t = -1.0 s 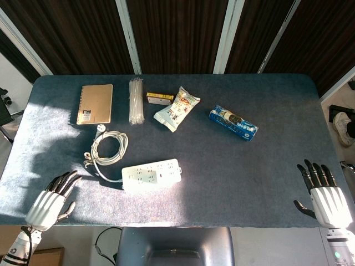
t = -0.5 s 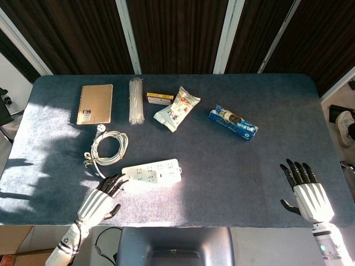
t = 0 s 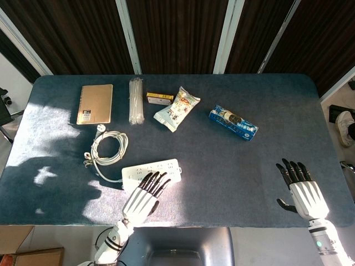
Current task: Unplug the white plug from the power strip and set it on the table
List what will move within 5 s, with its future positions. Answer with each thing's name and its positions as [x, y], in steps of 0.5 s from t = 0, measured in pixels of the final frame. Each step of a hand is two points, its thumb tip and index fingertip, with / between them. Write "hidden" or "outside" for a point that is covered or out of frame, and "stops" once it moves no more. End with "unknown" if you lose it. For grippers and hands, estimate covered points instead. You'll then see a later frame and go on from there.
left robot hand: [159, 201]/[170, 180] [168, 190]/[180, 166] [165, 187]/[176, 163] [167, 186]/[177, 163] [167, 186]/[176, 168] [167, 187]/[177, 170] [169, 187]/[177, 172] [169, 187]/[176, 174] [167, 187]/[174, 174] [166, 186]/[173, 173] [163, 182]/[169, 167]
right robot hand: [277, 199]/[276, 163] [278, 199]/[278, 163] [278, 200]/[277, 164] [277, 201]/[275, 165] [262, 203]/[256, 170] [218, 203]/[203, 183] [193, 201]/[175, 187] [188, 200]/[170, 185] stops

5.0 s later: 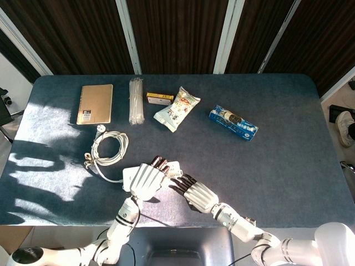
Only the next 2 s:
white plug adapter: [160, 176] [133, 171] [110, 172] [102, 171] [102, 171]
left robot hand: [163, 182]/[169, 167] [139, 174]/[141, 163] [118, 176]/[119, 164] [103, 177]/[109, 153] [68, 199]/[72, 171]
right robot hand: [187, 200]/[169, 186] [200, 189]/[181, 172] [225, 192]/[204, 173] [244, 188]/[228, 168] [290, 199]/[286, 171]

